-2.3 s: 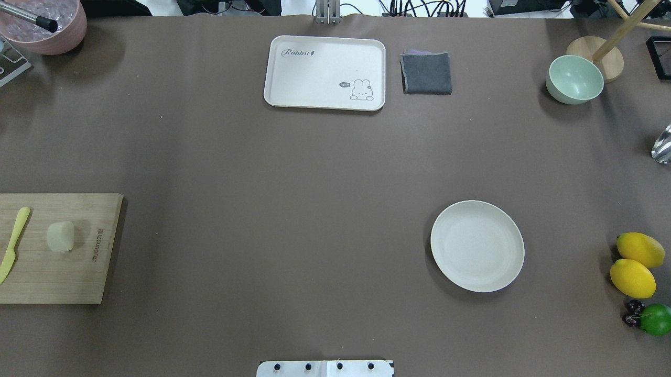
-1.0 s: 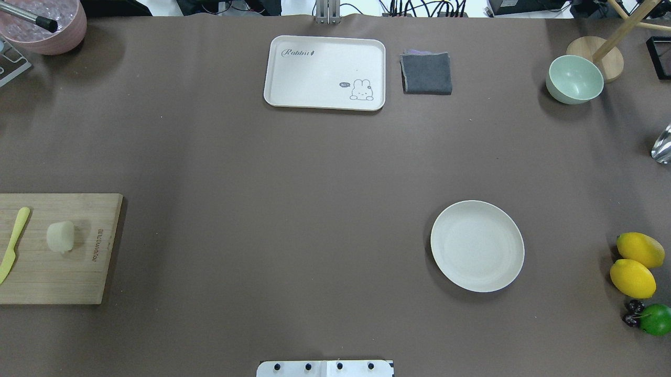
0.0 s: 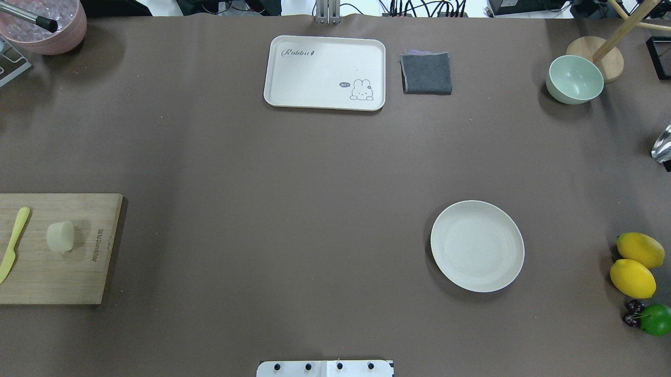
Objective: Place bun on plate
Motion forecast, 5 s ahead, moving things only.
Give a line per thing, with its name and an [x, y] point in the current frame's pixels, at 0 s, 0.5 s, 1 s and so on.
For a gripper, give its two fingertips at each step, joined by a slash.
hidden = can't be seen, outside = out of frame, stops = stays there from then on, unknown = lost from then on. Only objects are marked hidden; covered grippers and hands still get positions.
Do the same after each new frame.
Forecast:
round white plate: [477, 246] [477, 246] [477, 246] [470, 243] [441, 233] [413, 222] [382, 215] [349, 211] [330, 208] stops
robot's left gripper: outside outside outside outside outside outside [19, 210]/[57, 201] [39, 224]/[77, 216] [45, 236]/[80, 229] [52, 245]/[75, 241] [65, 242]/[74, 240]
robot's right gripper: [668, 167]/outside [598, 183]/[628, 179] [520, 203]/[548, 203] [497, 223]/[518, 221] [502, 226]/[505, 226] [473, 218]/[475, 218] [409, 213]/[410, 213] [380, 212]/[382, 212] [373, 210]/[374, 210] [368, 210]/[369, 210] [359, 194]/[383, 200]

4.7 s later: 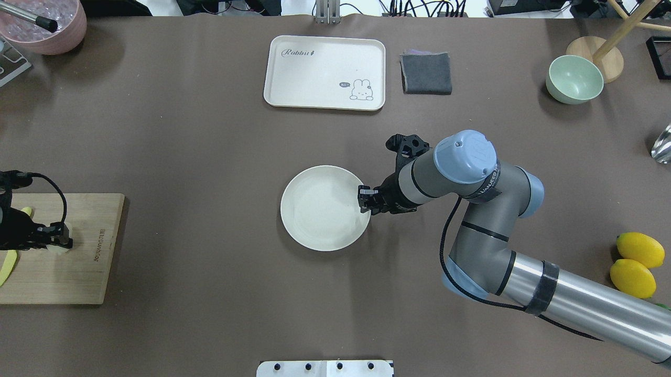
white steamed bun: [59, 238] [68, 228] [160, 202] [261, 202] [320, 210] [324, 216] stops
robot's left gripper: [54, 246]/[73, 242] [74, 237]/[80, 236] [158, 203]/[164, 202] [271, 208]/[279, 206] [312, 218]/[319, 216] [319, 223]/[329, 221] [313, 222]/[338, 218] [249, 195]/[290, 192] [80, 147]/[124, 157] outside outside
robot's right gripper: [364, 209]/[370, 210] [364, 182]/[398, 191] [424, 154]/[459, 163] [491, 157]/[525, 161] [536, 165]/[570, 165] [541, 167]/[575, 166] [544, 166]/[578, 166] [571, 151]/[605, 150] [627, 139]/[661, 134] [668, 141]/outside outside

